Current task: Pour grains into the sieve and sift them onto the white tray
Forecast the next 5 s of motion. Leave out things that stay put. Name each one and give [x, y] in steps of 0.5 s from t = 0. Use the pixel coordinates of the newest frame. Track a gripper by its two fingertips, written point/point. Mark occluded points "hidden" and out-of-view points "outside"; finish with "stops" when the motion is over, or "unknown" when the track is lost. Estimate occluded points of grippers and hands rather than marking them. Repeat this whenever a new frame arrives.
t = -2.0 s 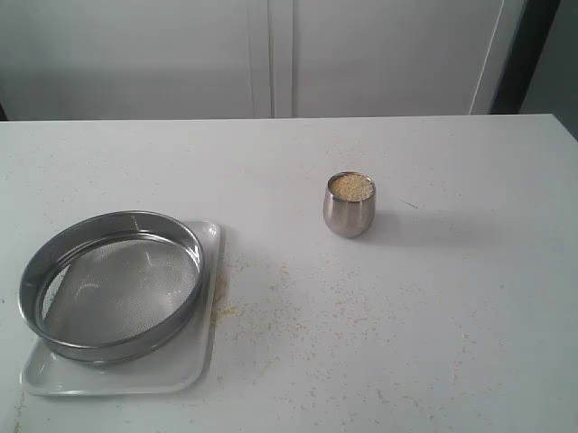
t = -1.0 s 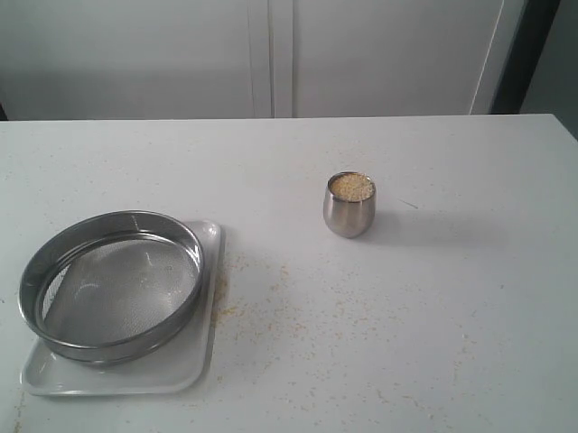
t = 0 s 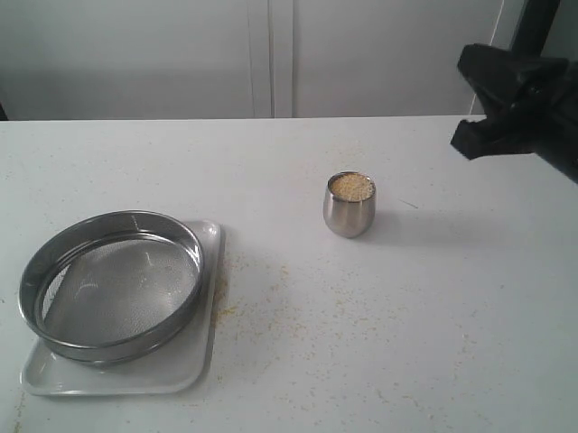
small steel cup: [350, 205] [350, 205] [350, 205] [350, 205] [350, 204] [351, 202] [352, 198] [354, 187] [356, 176] [330, 167] [283, 169]
yellow grains: [351, 192] [351, 192] [351, 192] [351, 192] [351, 192] [353, 189] [355, 186] [357, 175] [360, 164] [334, 156] [285, 157]
robot's right gripper: [462, 54]/[465, 54] [377, 152]/[438, 125] [344, 191]/[397, 162] [335, 203]/[383, 177] [323, 203]/[368, 177] [320, 214]/[363, 190] [324, 209]/[359, 190] [323, 207]/[358, 188] [322, 189]/[359, 169] [310, 180]/[347, 151] [242, 196]/[278, 158]

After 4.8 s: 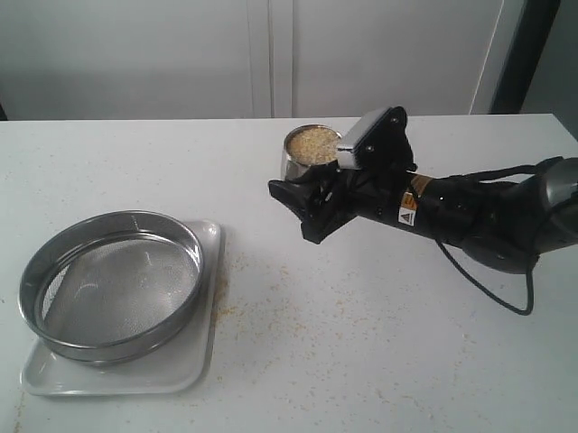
small steel cup: [311, 162] [242, 179] [185, 193] [172, 195] [159, 198] [149, 201] [150, 202] stops
yellow grains: [313, 151] [243, 166] [186, 179] hidden hidden hidden hidden hidden [129, 240] [124, 286] [124, 291]
robot's right gripper: [269, 187]/[305, 153] [206, 223]/[244, 184] [149, 220]/[192, 176] [129, 211]/[174, 168] [124, 227]/[164, 180] [130, 240]/[165, 188] [148, 239]/[171, 182] [156, 242]/[169, 182] [150, 236]/[158, 175] [155, 240]/[157, 179] [153, 236]/[155, 176]

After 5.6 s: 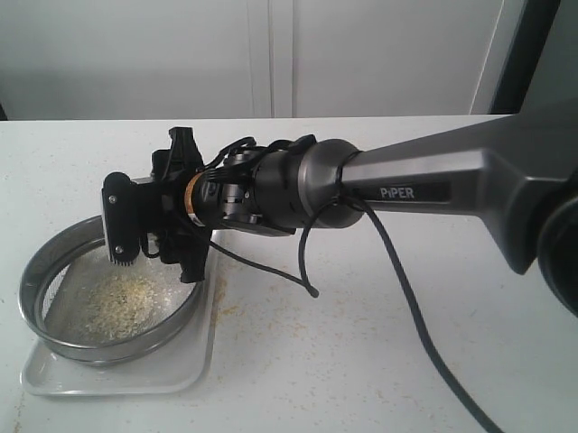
robot's right gripper: [161, 237]/[158, 177] [158, 226]/[152, 166] [164, 226]/[153, 167] [161, 219]/[144, 160] [163, 222]/[140, 165] [169, 223]/[143, 168] [170, 225]/[140, 171] [170, 227]/[137, 175] [174, 224]/[138, 174] [177, 221]/[138, 173] [174, 217]/[130, 171]

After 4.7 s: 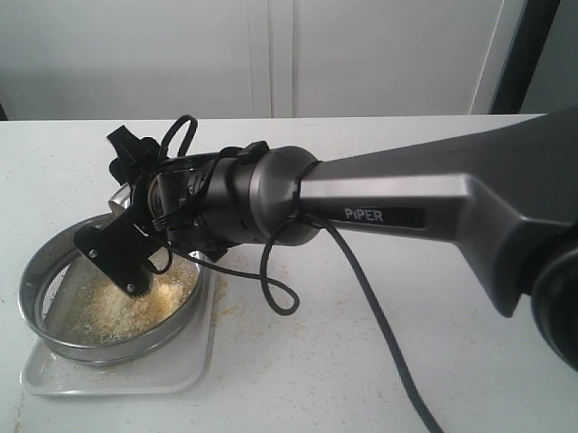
small steel cup: [144, 197] [139, 196] [135, 196] [133, 201] [132, 202] [126, 200] [120, 192] [214, 153] [308, 114] [377, 85] [408, 86]
robot's right gripper: [175, 219]/[134, 172] [173, 209]/[127, 165] [166, 202]/[111, 166] [160, 208]/[104, 174] [157, 215]/[108, 174] [136, 219]/[117, 157] [123, 243]/[117, 156] [201, 228]/[202, 142] [280, 167]/[307, 107] [337, 114]/[385, 85] [362, 110]/[414, 94]

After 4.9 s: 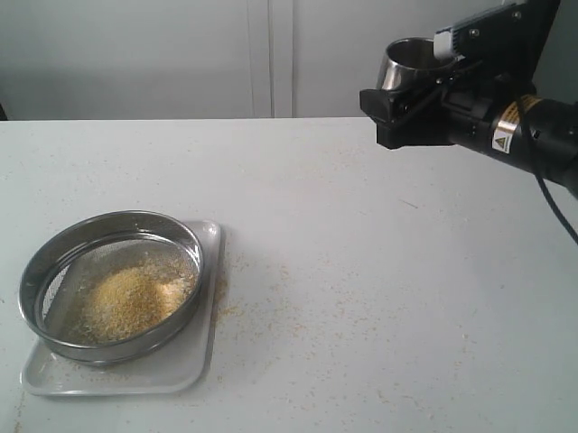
small steel cup: [411, 74] [396, 133] [383, 162] [371, 185] [361, 213] [359, 236] [361, 244] [365, 246] stops
robot's right gripper: [363, 99]/[416, 80] [359, 149]/[406, 135] [351, 179]/[394, 161] [343, 195]/[383, 177] [327, 234]/[364, 210] [326, 258]/[360, 226] [328, 261]/[361, 229] [329, 269]/[365, 233] [326, 260]/[368, 223] [324, 228]/[370, 191] [339, 167]/[359, 154]

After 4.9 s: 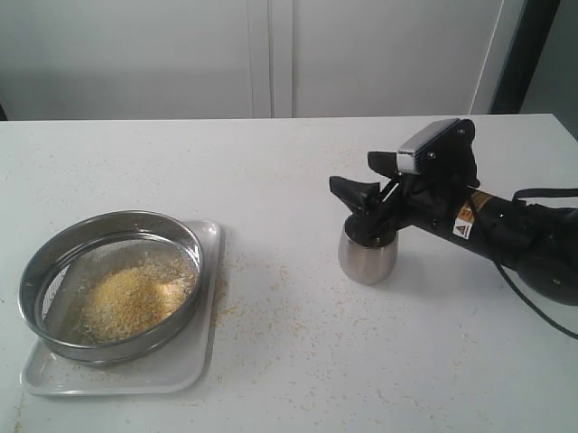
robot's left gripper: outside outside outside outside outside outside outside outside outside outside/[29, 237] [3, 235]/[55, 237]
robot's right gripper: [332, 181]/[367, 159] [351, 140]/[351, 140] [469, 138]/[470, 138] [553, 236]/[553, 236] [555, 238]/[555, 238] [560, 225]/[560, 225] stops

